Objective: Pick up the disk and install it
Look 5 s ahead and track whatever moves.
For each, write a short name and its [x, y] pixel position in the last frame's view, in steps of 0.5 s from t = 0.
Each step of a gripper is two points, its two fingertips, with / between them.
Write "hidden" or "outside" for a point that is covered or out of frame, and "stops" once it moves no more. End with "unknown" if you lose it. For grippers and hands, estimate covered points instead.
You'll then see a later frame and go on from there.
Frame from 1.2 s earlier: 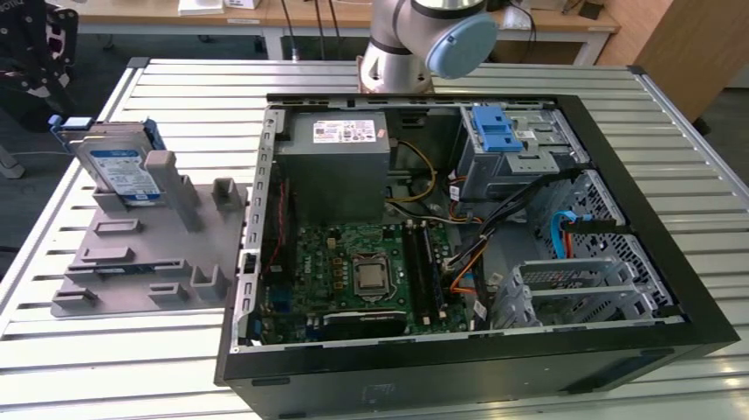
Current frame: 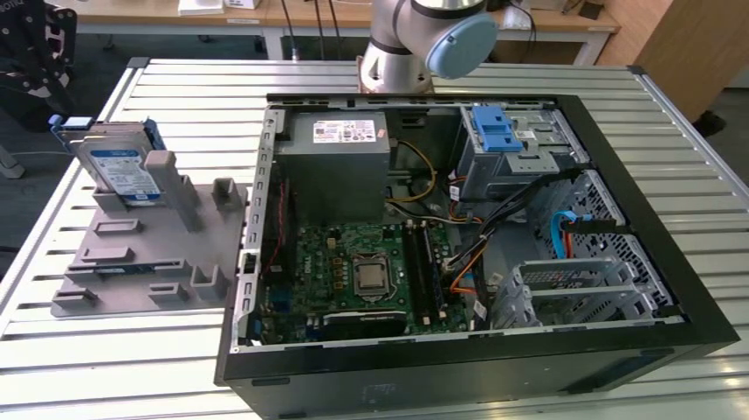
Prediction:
gripper: [67, 111]/[67, 112] [67, 111]/[67, 112] [72, 108]/[62, 115] [72, 108]/[63, 116] [74, 107]/[62, 119] [76, 107]/[62, 122] [77, 109]/[64, 124] [78, 107]/[63, 126] [80, 107]/[64, 130] [82, 112]/[67, 135] [84, 113]/[69, 136]

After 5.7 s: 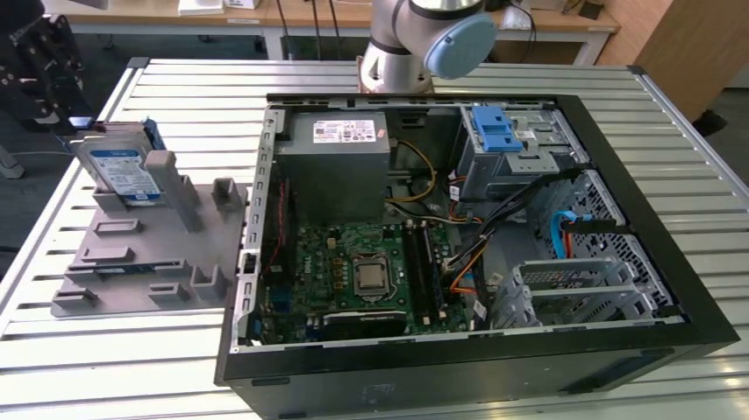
gripper: [84, 114]/[70, 137] [84, 115]/[70, 137] [85, 117]/[70, 140] [88, 119]/[72, 145] [91, 124]/[75, 150] [91, 124]/[75, 150] [93, 127]/[78, 152] [95, 129]/[79, 155] [97, 131]/[81, 157] [99, 134]/[84, 160] [99, 137]/[86, 158]

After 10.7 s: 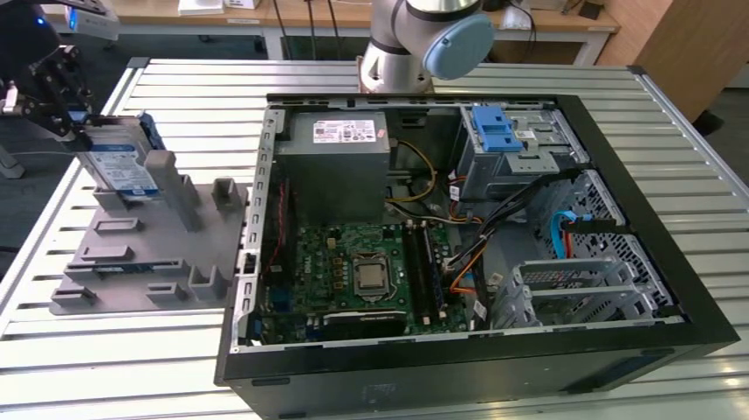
hard disk in blue caddy: [119, 160] [119, 159] [118, 158] [118, 157] [117, 156] [116, 154] [114, 151] [114, 149] [112, 146] stops
gripper: [93, 138]/[84, 152] [92, 138]/[84, 152] [92, 138]/[84, 152] [91, 137]/[83, 151] [90, 134]/[81, 148] [88, 131]/[79, 145] [86, 129]/[77, 143] [84, 126]/[75, 140] [82, 122]/[73, 137] stops

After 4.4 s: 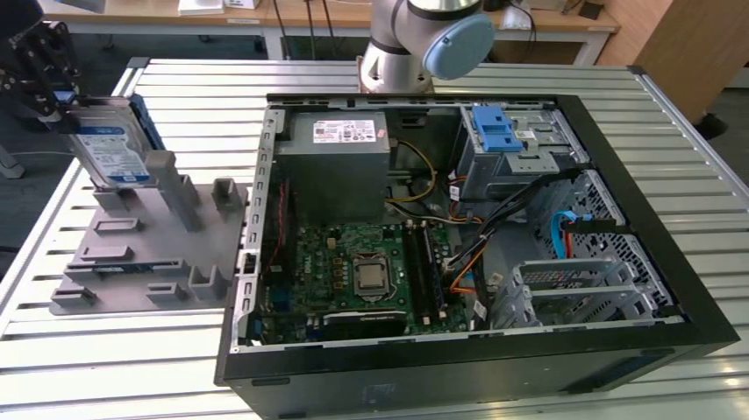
hard disk in blue caddy: [111, 145] [110, 142] [108, 139] [106, 137] [105, 135] [104, 133] [103, 130] [102, 128] stops
gripper: [81, 120]/[71, 135] [79, 118]/[70, 132] [78, 116]/[68, 130] [76, 113]/[66, 127] [74, 111]/[64, 125] [72, 108]/[63, 122] [71, 105]/[61, 120] [69, 103]/[59, 117] [67, 101]/[57, 115] stops

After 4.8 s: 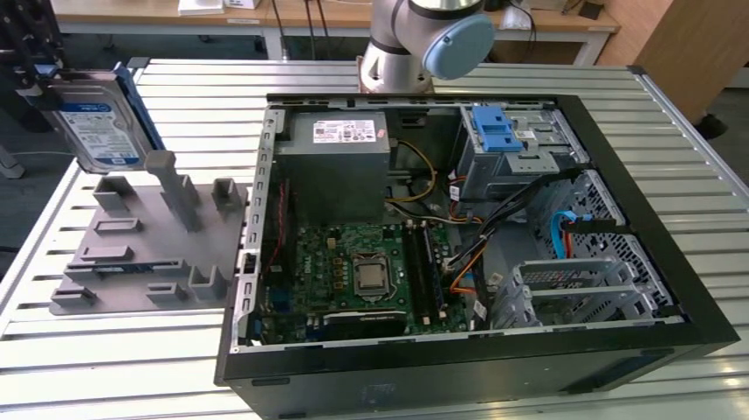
hard disk in blue caddy: [99, 124] [99, 122] [98, 121] [97, 118] [96, 116] [94, 114] [93, 111] [92, 109] [91, 106] stops
gripper: [65, 98]/[55, 112] [64, 96]/[54, 110] [63, 94]/[53, 108] [62, 92]/[51, 106] [60, 90]/[49, 104] [58, 87]/[47, 101] [56, 84]/[45, 98] [54, 82]/[43, 96] [52, 79]/[41, 93] [50, 76]/[39, 90] [48, 72]/[37, 86]

